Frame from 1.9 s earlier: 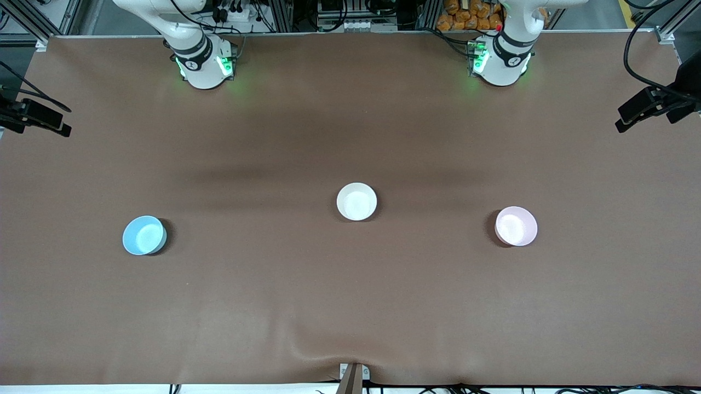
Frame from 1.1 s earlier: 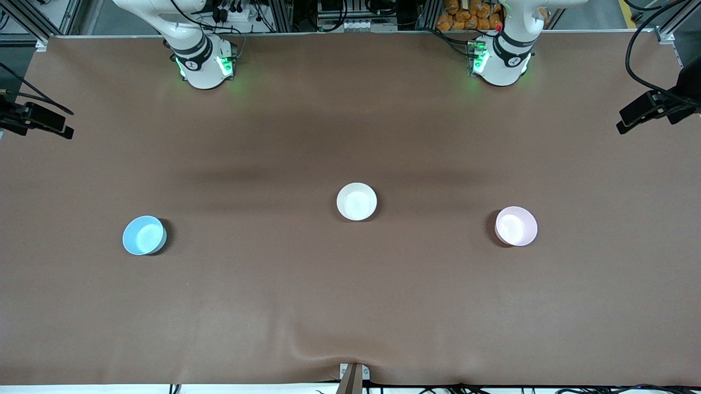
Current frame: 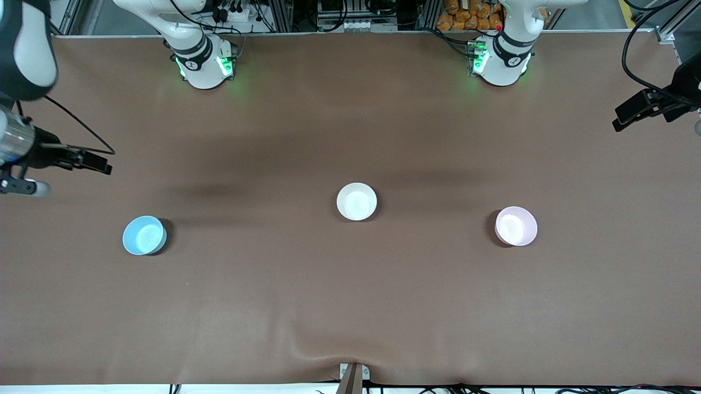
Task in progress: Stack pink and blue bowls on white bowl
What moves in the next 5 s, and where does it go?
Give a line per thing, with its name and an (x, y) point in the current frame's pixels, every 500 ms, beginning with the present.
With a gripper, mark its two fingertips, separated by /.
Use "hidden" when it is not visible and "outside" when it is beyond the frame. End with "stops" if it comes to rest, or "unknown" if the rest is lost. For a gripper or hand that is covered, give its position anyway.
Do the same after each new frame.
robot's left gripper: (617, 128)/(664, 118) (616, 130)/(662, 120) (613, 134)/(658, 125) (618, 131)/(665, 121) (617, 130)/(663, 121) (615, 131)/(662, 122) (614, 131)/(661, 122) (609, 136)/(654, 127) (600, 153)/(644, 144) (567, 199)/(605, 191) (544, 222)/(574, 215)
robot's right gripper: (74, 166)/(109, 170) (89, 188)/(120, 191) (101, 212)/(130, 216) (111, 220)/(138, 225) (120, 223)/(140, 227) (134, 228)/(135, 228) (133, 230)/(133, 230) stops

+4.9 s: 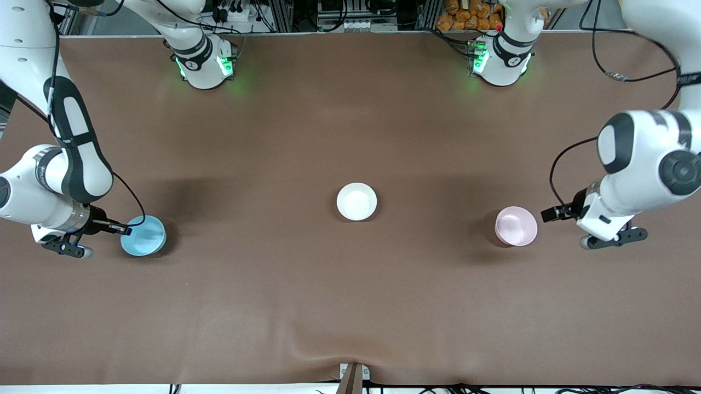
blue bowl: (143, 235) (143, 235) (142, 234) (139, 234) (134, 233) (129, 227) (124, 217) (119, 204) (116, 197) (115, 195) (141, 197)
pink bowl: (516, 227) (516, 227) (516, 227) (514, 229) (472, 216) (413, 199) (369, 190) (361, 194) (358, 197) stops
robot's left gripper: (546, 219)/(579, 212) (535, 227)/(558, 222) (528, 228)/(545, 224) (533, 226)/(533, 226) (498, 215)/(499, 215) (420, 189)/(421, 188) (380, 187)/(381, 187) (377, 190)/(378, 190) (375, 194)/(376, 194) (370, 197)/(380, 195) (432, 197)/(465, 188)
robot's right gripper: (127, 231)/(128, 231) (127, 230)/(128, 231) (127, 230)/(127, 230) (123, 230)/(124, 230) (117, 228)/(118, 229) (114, 225)/(115, 225) (107, 212)/(108, 212) (100, 197)/(101, 197) (95, 191)/(95, 191) (95, 191)/(96, 191) (125, 196)/(126, 196)

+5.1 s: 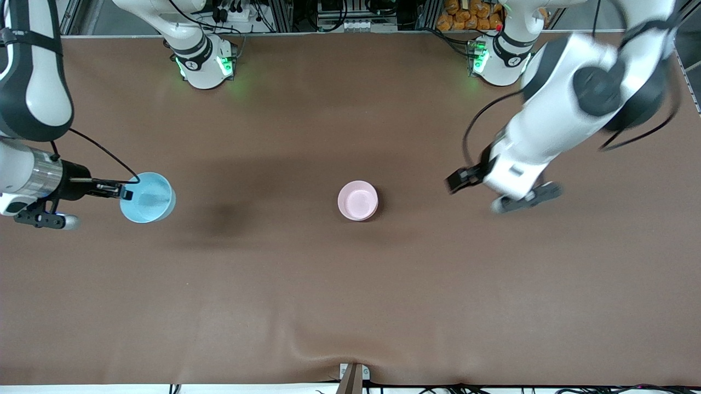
blue bowl: (148, 198) (183, 195) (233, 189) (290, 186) (348, 185) (354, 192) (359, 197) stops
robot's left gripper: (455, 188)/(490, 179) (545, 148)/(588, 139) (573, 131)/(619, 122) (582, 132)/(628, 123) (586, 131)/(633, 123) (581, 123)/(628, 116) stops
robot's right gripper: (130, 195)/(131, 195) (163, 193)/(164, 193) (213, 186)/(214, 186) (280, 176)/(281, 176) (330, 177)/(331, 177) (340, 183)/(341, 183) (347, 187)/(348, 187) (347, 187)/(348, 188) (345, 188)/(346, 189) (337, 184)/(349, 194) (301, 181)/(324, 200)

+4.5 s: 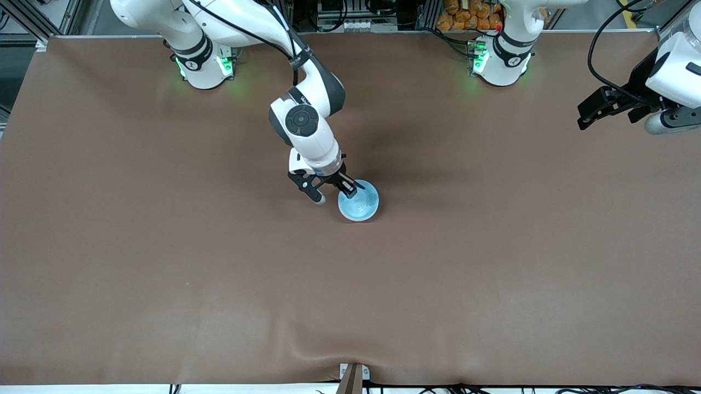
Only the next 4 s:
robot's right gripper: (337, 184)/(349, 194) (301, 181)/(324, 200) (239, 184)/(268, 200) (169, 184)/(202, 193) (108, 181)/(142, 186) (74, 157)/(109, 160) (41, 138)/(79, 138) (41, 131)/(83, 131) (43, 130)/(87, 131)

